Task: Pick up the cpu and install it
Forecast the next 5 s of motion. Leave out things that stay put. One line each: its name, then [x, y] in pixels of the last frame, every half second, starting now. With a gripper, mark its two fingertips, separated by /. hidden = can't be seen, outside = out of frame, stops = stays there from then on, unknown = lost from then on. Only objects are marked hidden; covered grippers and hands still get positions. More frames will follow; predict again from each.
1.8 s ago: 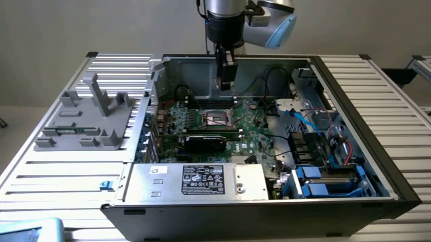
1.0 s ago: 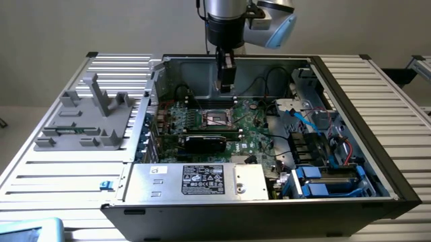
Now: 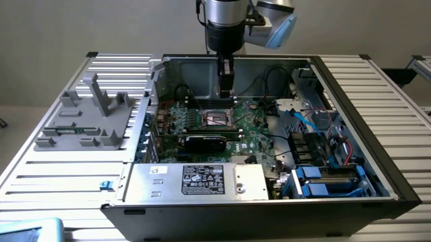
square silver CPU: [224, 92] [224, 95] [223, 99] [223, 103] [222, 105] [222, 107] [222, 109] [222, 109] [221, 110] stops
gripper: [224, 97]/[223, 85] [224, 100]/[223, 88] [224, 104]/[223, 91] [224, 106]/[223, 94] [223, 109]/[222, 97] [223, 112]/[222, 99] [223, 113]/[222, 101] [222, 113]/[222, 101] [221, 114]/[220, 102] stops

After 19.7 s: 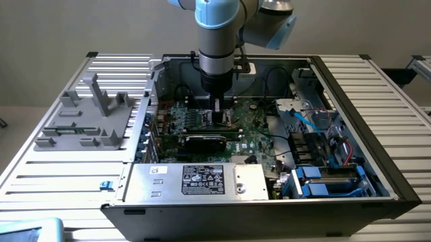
gripper: [217, 124]/[216, 112] [217, 125]/[216, 112] [217, 125]/[216, 112] [217, 125]/[216, 112] [217, 125]/[216, 112] [217, 125]/[216, 112] [217, 125]/[216, 112] [217, 125]/[216, 112] [217, 125]/[216, 111] [217, 122]/[216, 107] [217, 116]/[217, 102]

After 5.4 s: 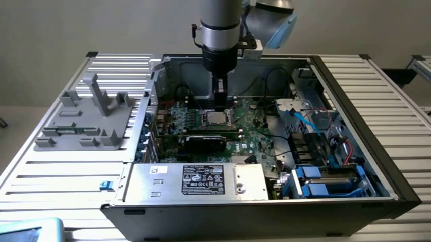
gripper: [219, 111]/[218, 97] [223, 106]/[222, 92] [229, 103]/[227, 89] [231, 103]/[230, 88] [231, 103]/[230, 88] [231, 103]/[230, 88] [231, 101]/[230, 92] [230, 98]/[230, 95] [232, 97]/[232, 96] [239, 97]/[239, 96] [246, 97]/[246, 97]

